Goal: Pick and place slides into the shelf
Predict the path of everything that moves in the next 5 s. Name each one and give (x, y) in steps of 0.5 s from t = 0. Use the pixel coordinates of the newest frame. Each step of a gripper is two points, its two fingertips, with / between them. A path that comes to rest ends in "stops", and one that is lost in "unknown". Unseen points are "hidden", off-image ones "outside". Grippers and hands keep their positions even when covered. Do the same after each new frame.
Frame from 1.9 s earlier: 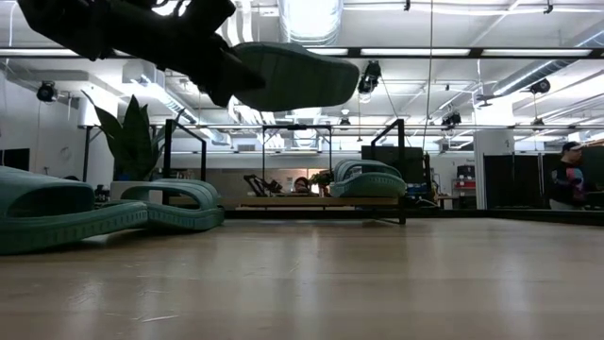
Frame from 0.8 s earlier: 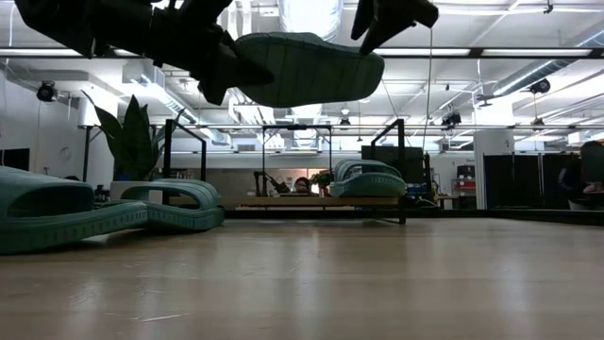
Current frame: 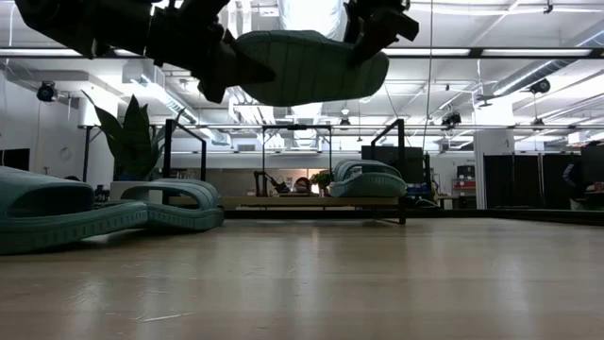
green slide sandal: (310, 69) (314, 62) (324, 73) (322, 70) (309, 49) (311, 43) (311, 41) (311, 39) (311, 36) (302, 36) (285, 66)
robot's left gripper: (272, 71)/(273, 72) (276, 60)/(277, 62) (266, 63)/(273, 73) (246, 19)/(246, 27) outside outside outside (289, 7)/(287, 21) (296, 17)/(296, 20) (281, 19)/(281, 19) (273, 42)/(273, 43)
robot's right gripper: (350, 68)/(344, 58) (352, 68)/(349, 65) (361, 78)/(358, 75) (358, 88)/(357, 84) (350, 75)/(349, 70) (354, 71)/(353, 65) (354, 70)/(352, 64) (354, 70)/(352, 64) (354, 70)/(353, 65) (381, 57)/(386, 44) outside/(405, 2)

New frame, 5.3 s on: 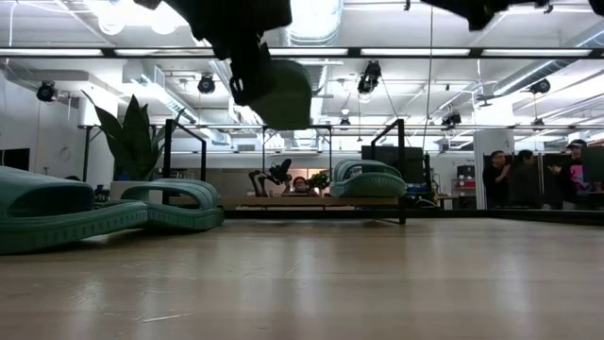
green slide sandal: (277, 93) (295, 127) (306, 160) (311, 172) (315, 176) (317, 177) (317, 178) (316, 179) (319, 179) stops
green slide sandal: (368, 180) (368, 180) (368, 180) (368, 180) (370, 180) (374, 180) (376, 180) stops
robot's left gripper: (268, 71)/(268, 71) (284, 108)/(284, 108) (292, 138)/(292, 138) (296, 156)/(296, 156) (301, 157)/(301, 157) (309, 158)/(312, 166) (307, 151)/(313, 171) (304, 145)/(309, 167) (316, 141)/(321, 163) (322, 145)/(327, 166) (327, 135)/(333, 156)
robot's right gripper: outside (431, 13)/(430, 21) (434, 9)/(431, 16) (434, 9)/(431, 16) stops

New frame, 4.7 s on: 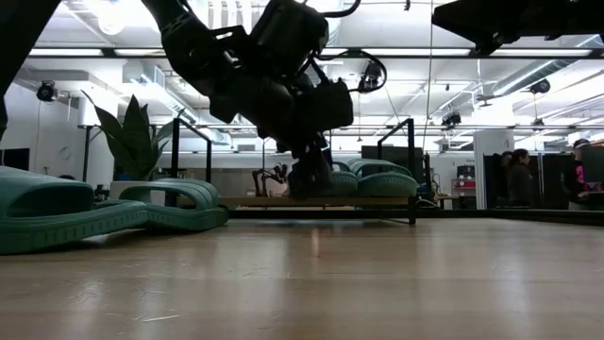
green slide sandal: (164, 206) (164, 206) (164, 206) (164, 206) (165, 206) (166, 206) (167, 206) (167, 206) (164, 195) (157, 171) (161, 131)
robot's left gripper: (325, 145)/(330, 166) (326, 114)/(333, 135) (294, 74)/(301, 91) (225, 121)/(220, 122) (172, 169)/(162, 181) (169, 189)/(157, 209) (170, 183)/(160, 204) (180, 174)/(173, 194) (164, 193)/(164, 194) (159, 153)/(159, 153) (166, 78)/(166, 78)
robot's right gripper: (433, 14)/(431, 19) (433, 14)/(431, 19) (433, 15)/(431, 20) (433, 16)/(431, 21) (433, 18)/(431, 23) (433, 19)/(431, 23) (433, 19)/(431, 23) (433, 19)/(431, 23) (433, 19)/(431, 23) (433, 20)/(431, 23) outside

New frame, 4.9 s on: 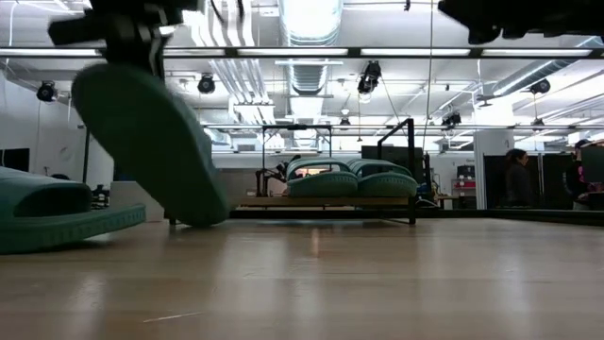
green slide sandal: (153, 144) (193, 77) (243, 54) (258, 44) (267, 36) (271, 31) (273, 30) (288, 45) (309, 52) (317, 47) (318, 47)
robot's left gripper: (163, 98)/(163, 98) (183, 29)/(183, 29) outside outside outside outside outside outside outside outside/(252, 12) (257, 10)/(258, 27)
robot's right gripper: (444, 1)/(439, 4) outside outside (397, 27)/(377, 22) (355, 87)/(346, 71) (349, 81)/(342, 70) (347, 78)/(345, 75) (349, 85)/(349, 82) (372, 84)/(374, 80) stops

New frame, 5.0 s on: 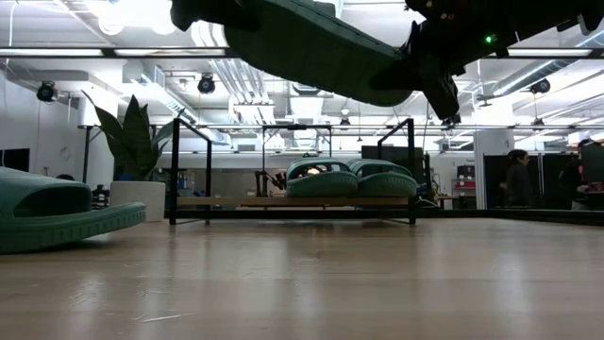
green slide sandal: (318, 47) (319, 38) (320, 28) (319, 17) (315, 4) (327, 13) (339, 13) (340, 14) (350, 18) (372, 39) (376, 67)
robot's left gripper: (257, 10)/(258, 27) (262, 23)/(262, 25) (247, 28)/(247, 31) (254, 2)/(253, 4) outside (255, 6)/(254, 7) (269, 8)/(268, 10) (269, 9)/(268, 10) (273, 16)/(271, 20) outside (288, 13)/(291, 19)
robot's right gripper: (372, 82)/(373, 78) (372, 81)/(373, 75) (378, 50)/(382, 39) outside outside outside outside outside outside (436, 14)/(435, 10) (414, 58)/(415, 52)

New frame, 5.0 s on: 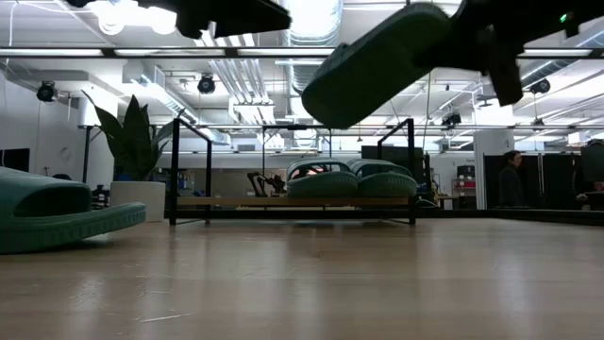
green slide sandal: (376, 67) (355, 75) (346, 72) (336, 73) (328, 70) (324, 60) (320, 51) (321, 59) (322, 58) (327, 52) (338, 58)
robot's left gripper: (288, 13)/(291, 19) (334, 21)/(340, 41) (339, 41)/(344, 61) (347, 52)/(348, 57) (331, 41)/(332, 47) outside/(301, 5) outside/(301, 5) (309, 24)/(304, 31) (309, 24)/(304, 31) (314, 14)/(309, 22) (313, 9)/(307, 17)
robot's right gripper: (414, 58)/(415, 52) (393, 68)/(393, 62) (386, 63)/(386, 57) (383, 61)/(383, 53) (405, 39)/(409, 23) outside outside (376, 12)/(372, 8) (348, 47)/(345, 44) (341, 65)/(337, 64) (342, 68)/(342, 68)

